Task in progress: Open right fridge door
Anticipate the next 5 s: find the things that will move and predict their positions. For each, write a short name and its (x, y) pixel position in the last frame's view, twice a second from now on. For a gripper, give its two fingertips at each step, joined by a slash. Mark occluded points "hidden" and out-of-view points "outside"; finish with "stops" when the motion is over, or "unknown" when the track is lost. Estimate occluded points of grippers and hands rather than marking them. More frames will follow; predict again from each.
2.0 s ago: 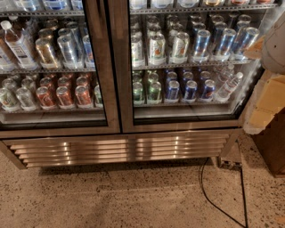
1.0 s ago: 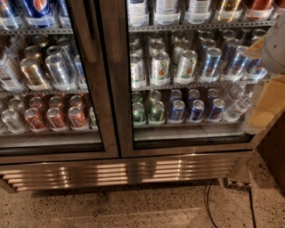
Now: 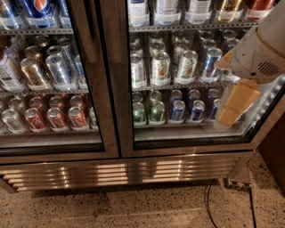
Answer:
two-finger robot gripper: (215, 65)/(220, 130) (190, 75)/(196, 132) (183, 78)/(189, 134) (184, 77)/(190, 135) (186, 76)/(191, 135) (189, 56)/(200, 125) (192, 47)/(203, 122) (189, 48)/(199, 121) (187, 48)/(197, 121) (185, 50)/(195, 118) (183, 50)/(193, 113)

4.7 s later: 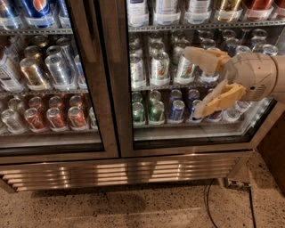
steel-framed glass fridge door: (195, 74) (195, 74) (202, 78) (214, 85) (206, 84) (195, 80) (207, 84) (218, 87) stops
two-finger robot gripper: (184, 51)/(195, 116) (183, 49)/(193, 111) (180, 45)/(188, 100) (177, 40)/(183, 84) (174, 36)/(180, 79) (168, 35)/(174, 82) (169, 37)/(169, 85) (175, 39)/(173, 86) (176, 39)/(176, 88) (172, 48)/(180, 105) (170, 42)/(176, 97)

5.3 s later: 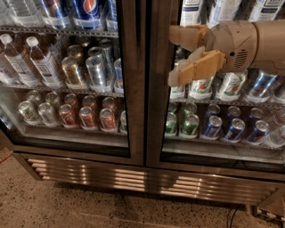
steel-framed glass fridge door: (218, 87) (229, 92) (229, 92) (228, 91) (227, 89) (219, 84) (203, 77) (189, 75) (175, 73) (169, 72) (177, 75)
two-finger robot gripper: (170, 33)/(170, 82) (175, 29)/(170, 78) (175, 29)/(164, 73) (174, 30)/(158, 59) (171, 32)/(159, 49) (165, 35)/(159, 48) (157, 44)/(155, 49) (154, 61)/(153, 66) (152, 78)/(151, 83) (150, 95)/(149, 100) (149, 112)/(148, 117)

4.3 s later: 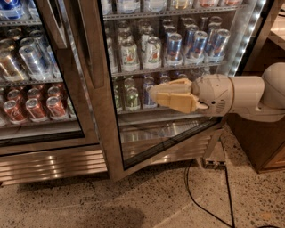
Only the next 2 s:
steel-framed glass fridge door: (166, 71) (174, 74) (183, 76) (199, 78) (231, 78)
two-finger robot gripper: (151, 90)/(150, 94) (149, 106)/(148, 111) (148, 123)/(147, 128) (148, 134)/(146, 140) (148, 135)/(147, 141)

